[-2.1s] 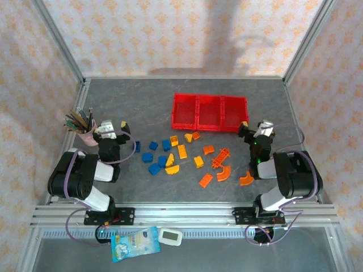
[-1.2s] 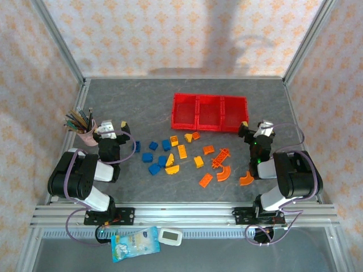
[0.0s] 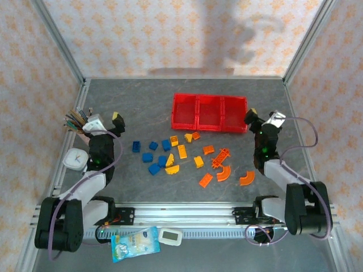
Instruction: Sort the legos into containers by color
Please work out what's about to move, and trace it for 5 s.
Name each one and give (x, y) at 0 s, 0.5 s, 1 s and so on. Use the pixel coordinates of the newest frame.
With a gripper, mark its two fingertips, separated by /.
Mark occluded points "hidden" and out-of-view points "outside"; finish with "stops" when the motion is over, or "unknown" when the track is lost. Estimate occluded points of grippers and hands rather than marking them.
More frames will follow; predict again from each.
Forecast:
robot's left gripper: (94, 120)/(114, 113) (99, 127)/(114, 116) (123, 137)/(137, 129) (141, 141)/(156, 135) (145, 141)/(160, 134) (142, 140)/(158, 132) (142, 140)/(158, 133) (142, 139)/(159, 132) (141, 133)/(158, 126) (144, 129)/(161, 122) (142, 128)/(159, 120)
robot's right gripper: (254, 110)/(272, 120) (246, 112)/(262, 123) (212, 125)/(230, 130) (188, 136)/(206, 136) (182, 138)/(196, 138) (184, 135)/(194, 136) (184, 136)/(192, 136) (185, 135)/(191, 135) (184, 124)/(189, 124) (182, 107)/(187, 107) (179, 102)/(186, 102)

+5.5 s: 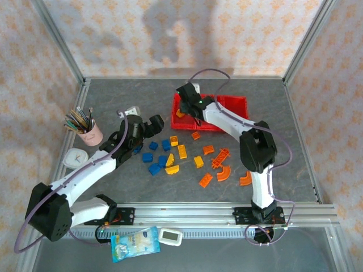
yellow square brick: (174, 141) (174, 141) (175, 141) hidden hidden hidden hidden hidden hidden hidden (187, 106)
robot's left gripper: (142, 126)/(159, 119) (136, 138)/(152, 130) (133, 141)/(148, 132) (131, 141)/(147, 132) (132, 141)/(148, 131) (139, 135)/(155, 126) (143, 128)/(160, 120) (143, 128)/(160, 120) (144, 126)/(161, 118) (143, 134)/(159, 126) (142, 140)/(158, 134)
robot's right gripper: (185, 106)/(194, 106) (176, 134)/(188, 133) (170, 136)/(181, 136) (170, 138)/(178, 138) (173, 137)/(178, 137) (181, 113)/(186, 113) (184, 100)/(189, 100) (183, 101)/(190, 101) (183, 100)/(192, 100) (184, 123)/(196, 123) (175, 144)/(188, 142)

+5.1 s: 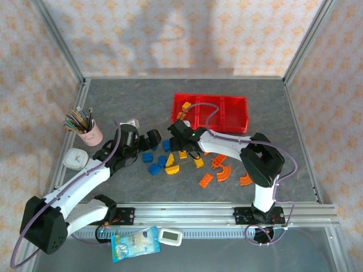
long yellow brick: (182, 151) (182, 150) (182, 148) (182, 146) (184, 128) hidden (187, 115) hidden (187, 115) stops
robot's left gripper: (141, 141)/(158, 135) (140, 142)/(156, 135) (139, 141)/(155, 134) (139, 141)/(155, 134) (143, 132)/(159, 125) (145, 128)/(161, 121) (144, 127)/(161, 120) (145, 135)/(161, 128) (150, 148)/(166, 142) (153, 150)/(169, 144) (153, 149)/(169, 143)
robot's right gripper: (175, 145)/(187, 144) (177, 150)/(187, 148) (181, 150)/(187, 149) (179, 144)/(185, 143) (183, 113)/(189, 112) (180, 107)/(188, 106) (183, 109)/(192, 109) (188, 130)/(199, 130) (192, 153)/(204, 152) (196, 158)/(205, 157) (196, 159)/(202, 158)

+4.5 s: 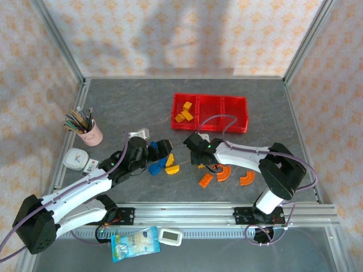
yellow sloped brick: (200, 163) (199, 163) hidden hidden hidden hidden (180, 105) stops
robot's left gripper: (154, 150)/(169, 144) (153, 149)/(169, 143) (152, 144)/(168, 138) (140, 135)/(157, 128) (141, 133)/(157, 126) (141, 131)/(157, 123) (137, 133)/(153, 125) (134, 144)/(150, 137) (133, 146)/(149, 139) stops
robot's right gripper: (196, 158)/(205, 157) (196, 159)/(202, 158) (184, 137)/(191, 136) (178, 110)/(184, 110) (180, 104)/(186, 104) (180, 103)/(189, 103) (179, 119)/(189, 119) (169, 147)/(182, 146) (167, 151)/(177, 153) (167, 155)/(174, 156) (168, 155)/(175, 156)

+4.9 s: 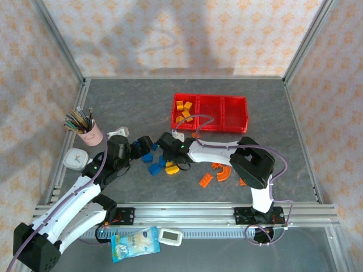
yellow half-round brick: (170, 160) (173, 162) (172, 160) hidden hidden (189, 113) stops
robot's left gripper: (132, 147)/(149, 140) (132, 147)/(149, 140) (133, 147)/(149, 140) (140, 142)/(155, 135) (149, 137)/(164, 129) (148, 132)/(163, 125) (140, 138)/(156, 130) (131, 149)/(147, 140) (128, 152)/(144, 143) stops
robot's right gripper: (168, 155)/(174, 156) (172, 158)/(178, 159) (173, 155)/(177, 155) (183, 117)/(187, 118) (183, 105)/(187, 106) (180, 104)/(189, 104) (174, 131)/(186, 128) (169, 163)/(182, 155) (170, 175)/(183, 165) (168, 169)/(179, 161) (168, 171)/(177, 164)

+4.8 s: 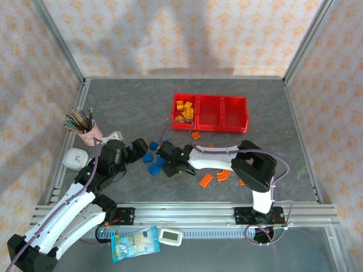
yellow half-round brick: (175, 170) (177, 170) (178, 167) (179, 145) (179, 123) (179, 111) stops
robot's left gripper: (127, 152)/(143, 143) (127, 152)/(143, 143) (128, 151)/(144, 142) (135, 139)/(151, 130) (140, 133)/(155, 124) (140, 130)/(156, 122) (146, 135)/(162, 128) (150, 143)/(165, 136) (147, 142)/(163, 135) stops
robot's right gripper: (169, 169)/(178, 162) (171, 170)/(177, 166) (174, 163)/(177, 161) (178, 112)/(181, 112) (180, 104)/(185, 104) (181, 107)/(191, 107) (193, 128)/(206, 128) (192, 143)/(206, 140) (191, 137)/(202, 135) (192, 136)/(198, 134) (196, 139)/(201, 137)

